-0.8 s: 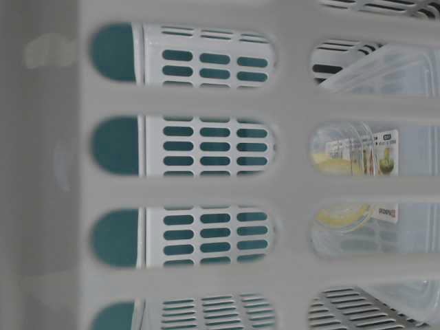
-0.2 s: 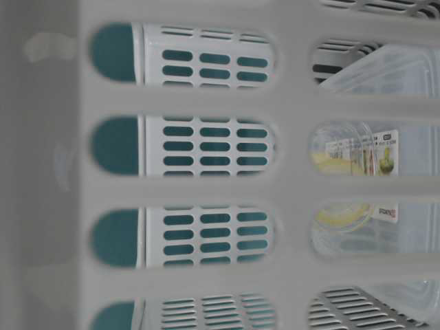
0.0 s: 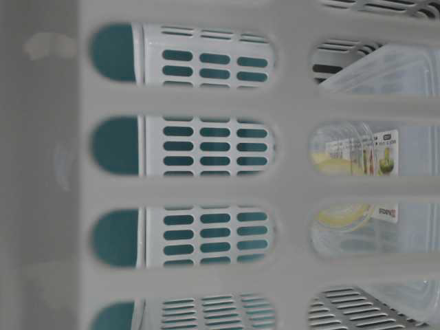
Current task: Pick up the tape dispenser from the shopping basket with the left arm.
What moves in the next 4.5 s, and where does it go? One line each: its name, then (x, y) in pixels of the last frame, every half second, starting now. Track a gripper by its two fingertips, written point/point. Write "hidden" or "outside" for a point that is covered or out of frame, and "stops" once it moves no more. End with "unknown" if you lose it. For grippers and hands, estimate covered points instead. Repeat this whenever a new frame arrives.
clear tape dispenser with yellow tape: (343, 179) (343, 179) (342, 179) (341, 179) (281, 173) (182, 163) (83, 153) (65, 151) (68, 150) (72, 150)
black robot gripper: outside (150, 196)/(124, 187) (238, 199)/(215, 189) (327, 201)/(308, 190) (301, 195)/(284, 185) (200, 184)/(185, 175) (100, 173)/(87, 166) (81, 170)/(68, 163) (83, 169)/(70, 162) (86, 169)/(74, 162)

